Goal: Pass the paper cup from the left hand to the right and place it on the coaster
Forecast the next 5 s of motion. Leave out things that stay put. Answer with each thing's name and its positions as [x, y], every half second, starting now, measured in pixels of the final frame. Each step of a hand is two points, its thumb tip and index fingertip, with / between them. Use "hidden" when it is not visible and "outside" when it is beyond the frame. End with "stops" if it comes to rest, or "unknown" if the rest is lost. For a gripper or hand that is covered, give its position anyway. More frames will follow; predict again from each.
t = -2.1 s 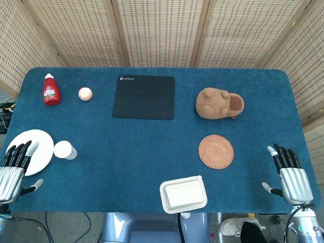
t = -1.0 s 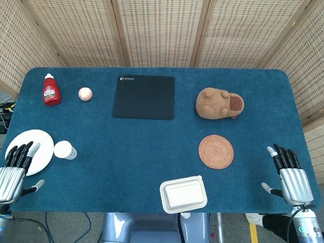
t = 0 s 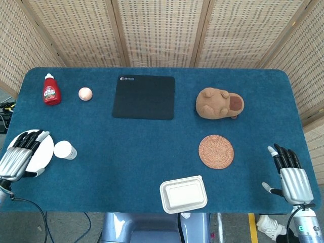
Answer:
white paper cup: [65, 150] [65, 150] [65, 150] [65, 151] [67, 150] [87, 141] [119, 138] [145, 136] [155, 135] stops
left robot hand: [44, 170]/[49, 132] [48, 165]/[55, 130] [57, 162]/[66, 130] [61, 162]/[67, 140] [63, 158]/[68, 138] [82, 149]/[89, 129] [114, 145]/[122, 126] [137, 145]/[148, 124] [143, 145]/[157, 118] [119, 145]/[129, 112] [76, 153]/[77, 117]
right robot hand: [263, 183]/[268, 147] [263, 183]/[268, 147] [264, 183]/[270, 147] [264, 183]/[271, 147] [264, 183]/[271, 147] [266, 182]/[274, 146] [268, 181]/[277, 145] [272, 181]/[281, 146] [274, 182]/[284, 146] [272, 182]/[281, 147] [260, 176]/[266, 141]

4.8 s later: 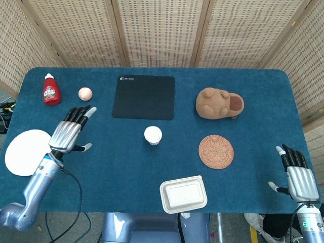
white paper cup: [153, 135] [153, 135] [153, 135] [153, 135] [153, 135] [153, 135] [154, 137] [154, 138] [170, 136] [201, 141] [219, 148]
left robot hand: [91, 145]/[96, 108] [54, 165]/[50, 129] [39, 173]/[33, 137] [41, 173]/[36, 137] [44, 173]/[40, 138] [46, 173]/[42, 138] [47, 174]/[44, 138] [48, 174]/[45, 138] [48, 174]/[46, 138] [50, 175]/[48, 139] [51, 176]/[50, 140]
right robot hand: [269, 182]/[277, 147] [247, 167]/[249, 131] [208, 155]/[201, 123] [171, 150]/[158, 122] [159, 150]/[147, 124] [159, 148]/[147, 124] [158, 147]/[147, 126] [157, 148]/[148, 129] [173, 144]/[164, 125] [204, 150]/[195, 130] [222, 158]/[214, 137]

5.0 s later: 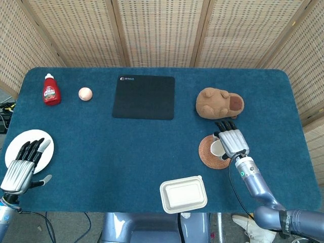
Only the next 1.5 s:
right robot hand: [222, 158]/[214, 137] [219, 159]/[212, 138] [221, 157]/[211, 126] [242, 164]/[240, 130]

